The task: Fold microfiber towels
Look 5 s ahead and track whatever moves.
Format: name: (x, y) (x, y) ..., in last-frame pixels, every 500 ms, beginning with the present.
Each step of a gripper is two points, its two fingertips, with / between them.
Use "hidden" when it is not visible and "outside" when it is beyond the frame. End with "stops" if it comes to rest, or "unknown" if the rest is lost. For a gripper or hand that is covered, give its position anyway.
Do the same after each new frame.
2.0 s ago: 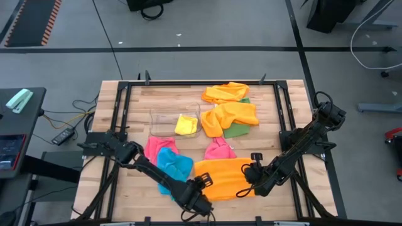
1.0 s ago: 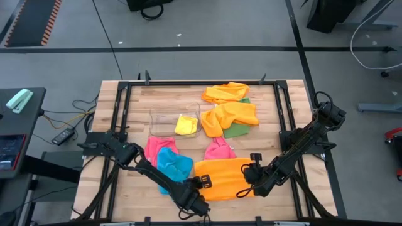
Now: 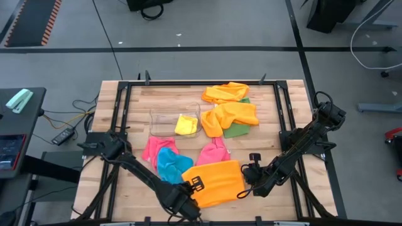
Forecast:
orange microfiber towel: (214, 184) (214, 184) (219, 183) (224, 182) (227, 181) stops
robot's left gripper: (189, 187)/(188, 187) (198, 183)/(197, 184) (209, 180)/(208, 180) (225, 176)/(224, 176) (234, 175)/(234, 176) (240, 177)/(239, 177) (241, 176)/(241, 177) (243, 179)/(238, 182) (228, 179)/(224, 183) (225, 179)/(222, 183) (219, 173)/(217, 177)
robot's right gripper: (246, 178)/(245, 172) (248, 178)/(248, 173) (246, 180)/(245, 174) (245, 180)/(244, 174) (244, 179)/(243, 173) (243, 179)/(243, 173) (243, 179)/(242, 173) (245, 179)/(244, 174) (247, 182)/(247, 176) (235, 187)/(233, 181) (239, 179)/(238, 170)

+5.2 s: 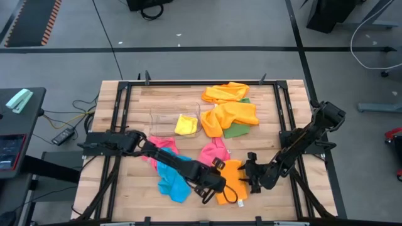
orange microfiber towel: (229, 181) (229, 181) (229, 182) (230, 184) (233, 189) (234, 189) (233, 188) (232, 187) (231, 186) (229, 184) (228, 181)
robot's left gripper: (218, 177)/(216, 181) (219, 182)/(216, 186) (219, 178)/(217, 181) (219, 178)/(217, 181) (220, 183)/(218, 186) (224, 188)/(222, 190) (223, 192)/(222, 193) stops
robot's right gripper: (239, 179)/(238, 169) (239, 205)/(235, 193) (235, 202)/(231, 192) (234, 197)/(233, 194) (238, 202)/(238, 202) (237, 199)/(237, 199) (238, 198)/(237, 198) (237, 198)/(237, 197) (235, 196)/(235, 195) (233, 187)/(233, 187) (231, 174)/(231, 174)

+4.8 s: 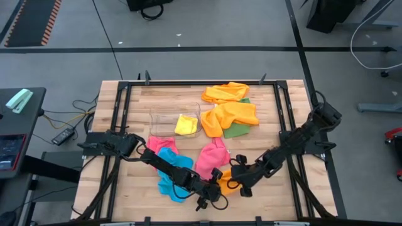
orange microfiber towel: (229, 181) (228, 180) (228, 179) (227, 178) (227, 179) (227, 180) (227, 180) (226, 180) (225, 179) (223, 176) (222, 174)
robot's left gripper: (221, 190)/(221, 190) (220, 189)/(220, 190) (220, 189)/(220, 190) (218, 191)/(218, 192) (226, 178)/(226, 179) (219, 180)/(219, 182) (219, 180)/(218, 181) (216, 179)/(215, 182) (214, 176)/(213, 179) stops
robot's right gripper: (231, 180)/(231, 179) (232, 171)/(232, 171) (230, 173)/(230, 167) (231, 171)/(231, 165) (230, 172)/(230, 165) (230, 174)/(229, 168) (231, 184)/(229, 177) (230, 191)/(226, 178) (231, 190)/(226, 179) (229, 181)/(223, 172) (227, 178)/(222, 172)

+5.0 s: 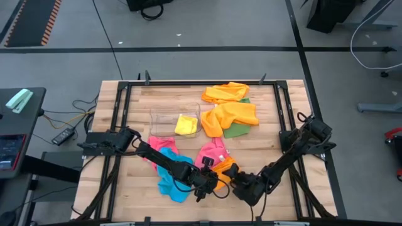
orange microfiber towel: (222, 174) (222, 173) (222, 173) (221, 172) (222, 173) (223, 173) (224, 173) (223, 173) (215, 164) (200, 143) (187, 122)
robot's left gripper: (213, 175)/(212, 177) (213, 175)/(213, 177) (214, 176)/(213, 178) (214, 175)/(213, 179) (218, 171)/(216, 184) (220, 167)/(219, 179) (224, 170)/(224, 177) (223, 171)/(223, 174) (209, 166)/(209, 167) (189, 142)/(189, 143) (180, 119)/(180, 121)
robot's right gripper: (227, 178)/(222, 172) (226, 173)/(221, 166) (225, 172)/(222, 169) (225, 171)/(224, 169) (228, 171)/(227, 169) (227, 172)/(227, 170) (225, 174)/(225, 172) (225, 175)/(225, 172) (233, 178)/(231, 169) (235, 174)/(234, 165) (234, 172)/(234, 162)

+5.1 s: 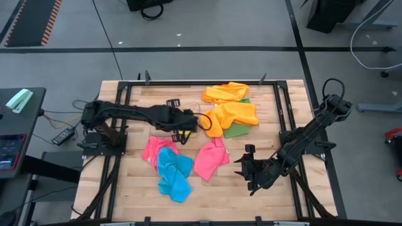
orange microfiber towel: (184, 117) (183, 108) (181, 109) (183, 115) (188, 120) (190, 121) (191, 121) (189, 122) stops
robot's left gripper: (181, 118)/(181, 119) (180, 105)/(180, 106) (176, 106)/(176, 107) (180, 116)/(180, 118) (185, 124)/(184, 125) (187, 123)/(187, 128) (190, 121)/(188, 130) (189, 124)/(187, 132) (184, 125)/(183, 131) (187, 126)/(186, 130) (187, 130)/(186, 133)

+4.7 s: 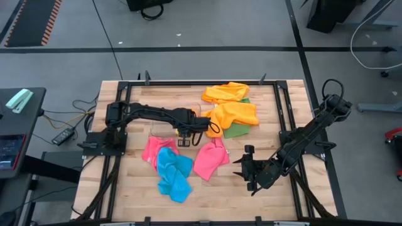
robot's left gripper: (186, 128)/(185, 132) (190, 129)/(189, 133) (185, 128)/(184, 134) (185, 132)/(185, 137) (189, 146)/(189, 151) (190, 145)/(191, 149) (190, 142)/(190, 145) (189, 142)/(190, 145) (190, 142)/(190, 145) (191, 149)/(191, 152) (191, 152)/(191, 157)
robot's right gripper: (233, 172)/(233, 163) (235, 171)/(234, 162) (237, 174)/(236, 165) (230, 167)/(230, 159) (221, 150)/(222, 142) (217, 156)/(217, 145) (211, 183)/(208, 173) (208, 180)/(205, 173) (208, 178)/(207, 178) (212, 179)/(212, 179) (216, 169)/(216, 168)

